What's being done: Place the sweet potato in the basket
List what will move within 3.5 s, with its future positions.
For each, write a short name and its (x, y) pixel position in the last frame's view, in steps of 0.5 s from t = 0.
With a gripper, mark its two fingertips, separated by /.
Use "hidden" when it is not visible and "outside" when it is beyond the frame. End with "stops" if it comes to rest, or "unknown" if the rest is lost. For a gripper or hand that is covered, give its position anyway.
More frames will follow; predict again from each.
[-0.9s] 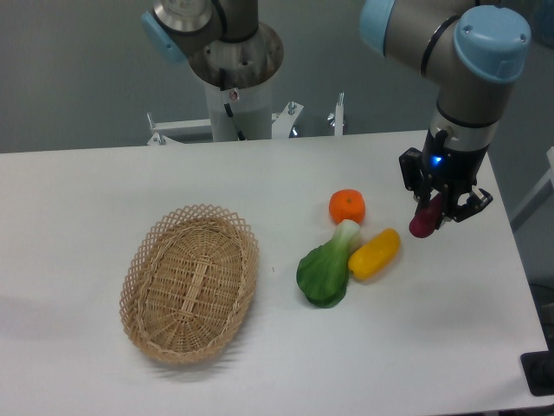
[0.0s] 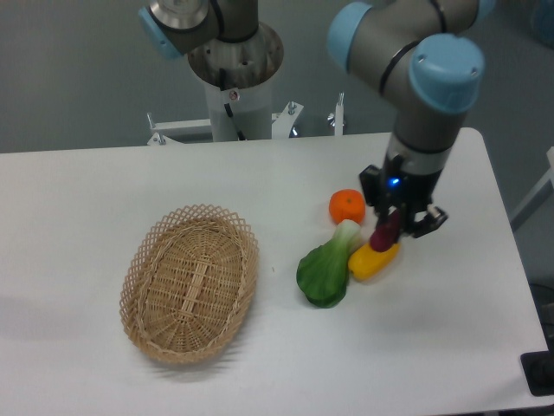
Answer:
purple sweet potato: (388, 230) (302, 254) (233, 256) (198, 258) (190, 261) (189, 254) stops
gripper: (386, 241)/(373, 232) (308, 264)/(295, 256) (215, 271)/(205, 263) (187, 269)/(182, 259) (182, 274)/(176, 263) (188, 284)/(168, 250) (204, 293)/(170, 266) (294, 291)/(245, 274)

